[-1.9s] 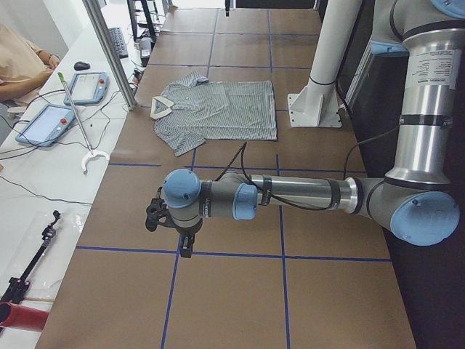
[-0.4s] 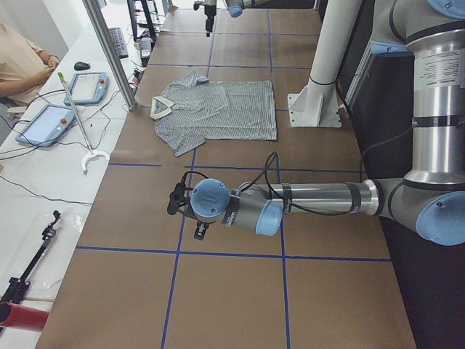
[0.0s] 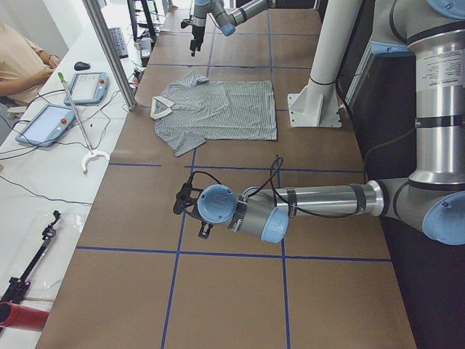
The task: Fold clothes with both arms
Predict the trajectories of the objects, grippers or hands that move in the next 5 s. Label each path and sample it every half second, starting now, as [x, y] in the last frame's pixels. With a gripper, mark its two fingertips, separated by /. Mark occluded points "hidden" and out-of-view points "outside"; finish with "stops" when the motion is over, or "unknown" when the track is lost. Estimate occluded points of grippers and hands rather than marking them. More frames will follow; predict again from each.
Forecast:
robot's left gripper: [205, 227]/[215, 202] [204, 225]/[215, 200] [204, 224]/[215, 200] [204, 224]/[215, 199] [204, 223]/[214, 198] [204, 222]/[214, 197] [204, 222]/[214, 197] [202, 216]/[211, 191] [185, 167]/[191, 145] [180, 143]/[184, 127] [175, 154]/[179, 141]
robot's right gripper: [192, 62]/[198, 57] [189, 71]/[195, 68] [191, 75]/[197, 71] [193, 75]/[196, 73] [193, 74]/[193, 74] [189, 78]/[189, 78] [183, 87]/[183, 87] [181, 89]/[181, 89] [180, 84]/[186, 80] [188, 61]/[196, 57] [194, 52]/[201, 49]

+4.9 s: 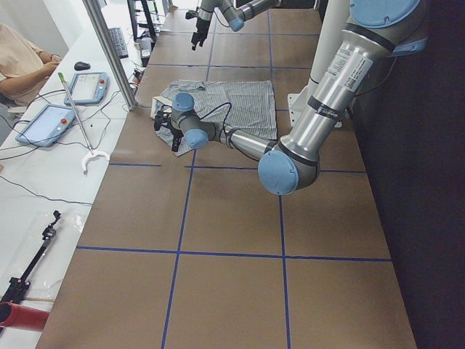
robot's left gripper: [175, 152]/[179, 139] [176, 158]/[179, 147] [176, 157]/[178, 149] [175, 157]/[177, 152] [176, 153]/[176, 153] [180, 132]/[180, 132] [181, 122]/[181, 122] [179, 121]/[179, 121] [179, 122]/[180, 119] [185, 122]/[188, 112] [205, 124]/[208, 113]
robot's right gripper: [194, 52]/[201, 49] [194, 52]/[201, 48] [194, 52]/[201, 48] [194, 52]/[201, 48] [194, 51]/[201, 48] [194, 51]/[201, 48] [194, 51]/[200, 47] [194, 51]/[200, 47] [194, 51]/[200, 48] [210, 58]/[218, 57] [242, 73]/[250, 71]

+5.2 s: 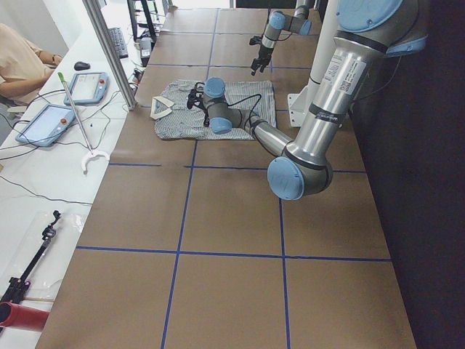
robot's left gripper: [207, 124]/[211, 113] [208, 124]/[212, 111] [209, 123]/[213, 111] [209, 123]/[213, 110] [209, 123]/[213, 110] [212, 121]/[215, 108] [240, 125]/[241, 111] [265, 138]/[264, 127] [273, 143]/[271, 132] [274, 141]/[272, 132] [275, 133]/[275, 133]
robot's right gripper: [256, 77]/[264, 74] [265, 81]/[273, 77] [266, 83]/[273, 80] [267, 84]/[273, 81] [268, 84]/[272, 82] [271, 83]/[271, 83] stops

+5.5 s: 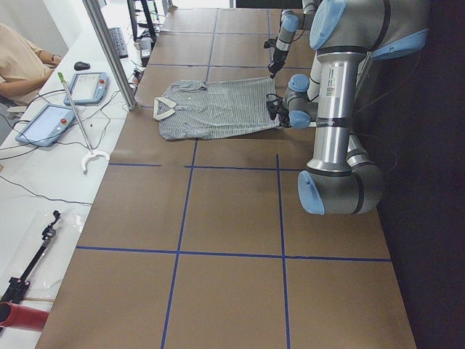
striped polo shirt: [217, 108] [210, 109] [204, 109] [198, 110] [196, 110] [195, 110] stops
robot's left gripper: [281, 125]/[281, 125] [279, 121]/[279, 121] [238, 116]/[237, 115] [198, 128]/[198, 128] [185, 131]/[185, 131] [176, 135]/[176, 134] [173, 138]/[173, 138] [172, 136]/[172, 136] [172, 136]/[172, 136] [171, 136]/[172, 134] [171, 134]/[171, 132]
robot's right gripper: [272, 79]/[273, 79] [266, 71]/[266, 71] [239, 68]/[239, 68] [212, 68]/[212, 68] [192, 76]/[192, 76] [186, 79]/[186, 79] [183, 79]/[184, 79] [183, 80]/[183, 80] [181, 81]/[184, 80] [177, 79]/[184, 76] [192, 76]/[200, 74]

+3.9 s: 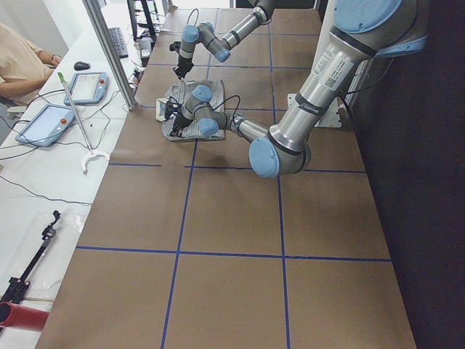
striped polo shirt: [193, 110] [193, 110] [193, 110] [193, 110] [193, 110] [193, 110] [195, 110] [199, 110] [215, 105] [240, 98] [240, 98]
robot's left gripper: [172, 136]/[172, 136] [172, 137]/[172, 134] [171, 134]/[171, 131] [171, 135]/[171, 132] [171, 135]/[171, 132] [171, 135]/[171, 132] [171, 135]/[171, 132] [171, 132]/[172, 129] [174, 128]/[174, 125] [188, 123]/[188, 120] [208, 120]/[208, 117]
robot's right gripper: [182, 81]/[184, 80] [177, 79]/[184, 77] [188, 76]/[196, 73] [210, 79]/[218, 76] [216, 83]/[224, 80] [219, 85]/[225, 83] [222, 85]/[222, 85] [232, 85]/[233, 85] [267, 78]/[268, 78] [284, 77]/[286, 75] [265, 66]/[273, 62]

